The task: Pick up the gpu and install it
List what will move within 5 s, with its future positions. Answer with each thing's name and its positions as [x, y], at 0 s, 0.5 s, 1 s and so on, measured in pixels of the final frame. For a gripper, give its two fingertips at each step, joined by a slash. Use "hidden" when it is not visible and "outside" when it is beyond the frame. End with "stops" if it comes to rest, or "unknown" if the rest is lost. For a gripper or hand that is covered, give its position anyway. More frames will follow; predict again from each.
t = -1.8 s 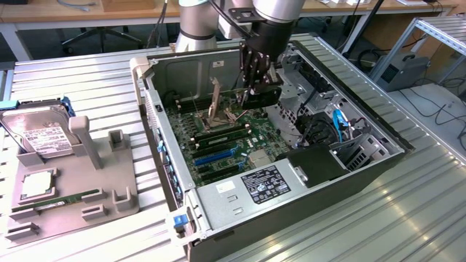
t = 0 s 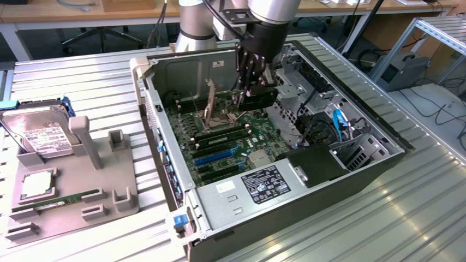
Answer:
graphics card with metal bracket: [242, 100] [241, 101] [240, 101] [239, 101] [238, 102] [237, 102] [236, 102] [235, 103] stops
gripper: [242, 95]/[245, 100] [241, 95]/[244, 101] [240, 95]/[243, 101] [239, 96]/[242, 101] [238, 96]/[241, 102] [237, 96]/[240, 102] [236, 96]/[239, 102] [235, 97]/[238, 102] stops

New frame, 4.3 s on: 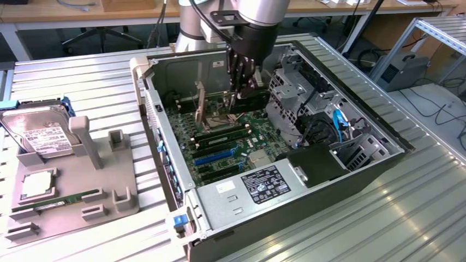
graphics card with metal bracket: [234, 103] [232, 103] [231, 103] [229, 103] [228, 104] [228, 104] [227, 104] [226, 105] [225, 105] stops
gripper: [234, 97]/[237, 103] [233, 97]/[236, 103] [231, 98]/[234, 104] [230, 98]/[233, 104] [229, 98]/[232, 104] [229, 98]/[232, 104] [228, 99]/[231, 104] [226, 99]/[229, 105] [225, 100]/[228, 105] stops

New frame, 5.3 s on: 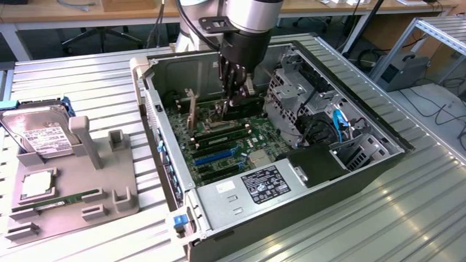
graphics card with metal bracket: [226, 110] [227, 112] [229, 117] [230, 121] [231, 124] [231, 125] stops
gripper: [226, 104]/[229, 110] [227, 105]/[230, 111] [229, 109]/[232, 115] [232, 116]/[235, 123] [232, 118]/[235, 125] [232, 119]/[235, 126] stops

